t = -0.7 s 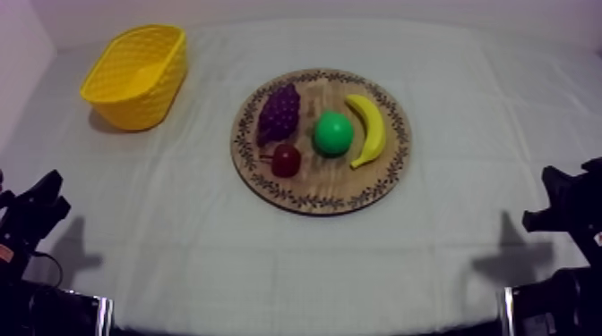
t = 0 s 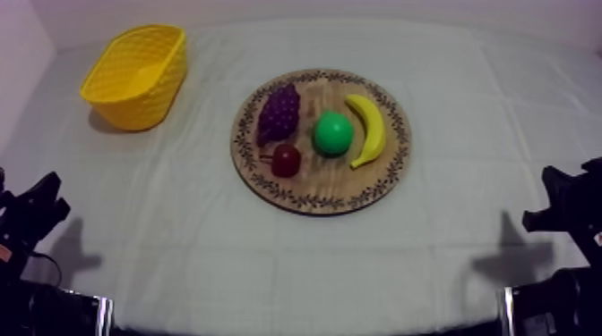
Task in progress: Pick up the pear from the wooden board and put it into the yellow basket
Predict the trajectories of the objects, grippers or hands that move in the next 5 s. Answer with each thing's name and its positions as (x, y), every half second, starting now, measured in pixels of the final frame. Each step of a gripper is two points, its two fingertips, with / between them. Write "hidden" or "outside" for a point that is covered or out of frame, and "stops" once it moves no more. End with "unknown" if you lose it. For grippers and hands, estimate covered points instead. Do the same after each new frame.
green pear: (333, 133) (333, 133) (333, 133) (333, 133) (333, 133) (333, 133) (333, 133) (333, 133) (333, 133) (331, 133) (304, 120)
robot's left gripper: (56, 180)/(56, 180) (55, 175)/(55, 175) (32, 68)/(32, 68) outside (262, 78)/(264, 78) (269, 94)/(307, 92) (257, 103)/(332, 97) (277, 111)/(345, 112) (300, 125)/(359, 132) (307, 129)/(349, 133) (295, 110)/(337, 114)

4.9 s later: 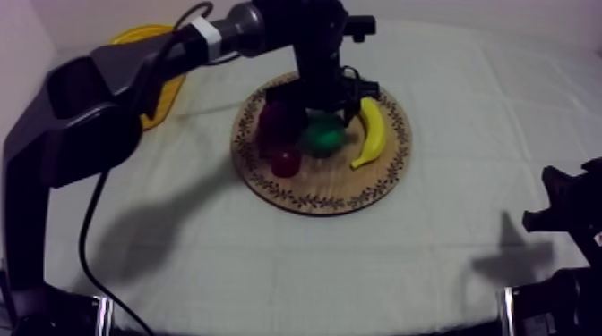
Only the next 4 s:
green pear: (325, 133) (217, 69) (127, 25) (122, 57) (144, 74) (154, 80) (158, 77) stops
robot's left gripper: (300, 124)/(340, 128) (204, 25)/(250, 16) (99, 44)/(138, 30) (109, 67)/(143, 55) (131, 84)/(166, 73) (142, 61)/(154, 57) (114, 49)/(115, 49) (50, 124)/(50, 124) (58, 186)/(58, 186)

